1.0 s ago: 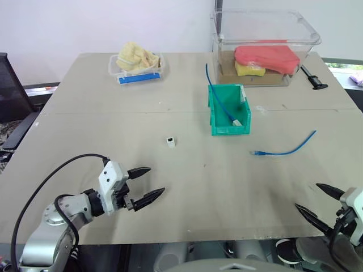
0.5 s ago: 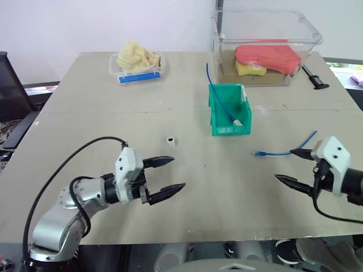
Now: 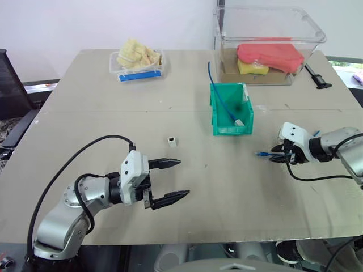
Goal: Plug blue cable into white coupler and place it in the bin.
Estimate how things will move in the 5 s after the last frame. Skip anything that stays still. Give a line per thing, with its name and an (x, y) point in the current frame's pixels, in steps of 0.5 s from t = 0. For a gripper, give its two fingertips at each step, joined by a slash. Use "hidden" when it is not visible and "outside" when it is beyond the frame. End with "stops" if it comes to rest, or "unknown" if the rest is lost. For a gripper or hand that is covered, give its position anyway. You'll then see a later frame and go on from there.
blue cable: (288, 152) (265, 160) (247, 167) (245, 165) (243, 155) (256, 125) (260, 127) (266, 124) (266, 123) (266, 122) (272, 120)
left gripper: (181, 162)/(191, 191) (186, 161)/(195, 188) (191, 158)/(200, 183) (205, 154)/(210, 177) (211, 162)/(213, 166) (220, 139)/(221, 144) (221, 140)/(223, 145) (222, 140)/(224, 146) (204, 137)/(209, 146) (175, 131)/(183, 146) (171, 137)/(177, 149)
right gripper: (271, 150)/(268, 159) (246, 152)/(246, 171) (233, 150)/(231, 176) (265, 174)/(251, 205) (275, 167)/(254, 194) (252, 149)/(238, 150) (230, 136)/(226, 138) (228, 135)/(226, 137) (230, 134)/(228, 137) (232, 133)/(230, 136) (237, 134)/(234, 137)

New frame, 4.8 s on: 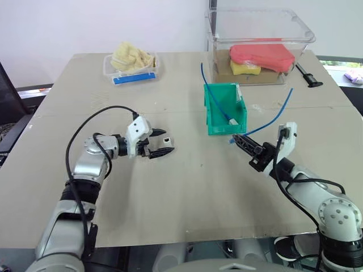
blue cable: (269, 122) (278, 117) (233, 94) (211, 109) (206, 111) (201, 114) (196, 117) (188, 117) (183, 97) (198, 84) (210, 89)
white coupler: (168, 142) (175, 146) (212, 157) (213, 160) (212, 160) (212, 160) (211, 161) (209, 161) (212, 137) (227, 118) (235, 120)
left gripper: (167, 131)/(175, 148) (177, 144)/(180, 151) (212, 155)/(215, 162) (213, 158)/(216, 165) (212, 158)/(215, 165) (211, 158)/(214, 165) (211, 159)/(214, 165) (210, 159)/(213, 165) (213, 137)/(216, 142) (228, 106)/(230, 110) (204, 110)/(215, 119)
right gripper: (235, 134)/(233, 137) (239, 134)/(237, 137) (218, 140)/(217, 145) (211, 147)/(210, 152) (210, 149)/(209, 154) (208, 150)/(208, 155) (208, 152)/(208, 156) (218, 138)/(212, 152) (253, 131)/(233, 154) (282, 146)/(254, 163) (288, 144)/(261, 160)

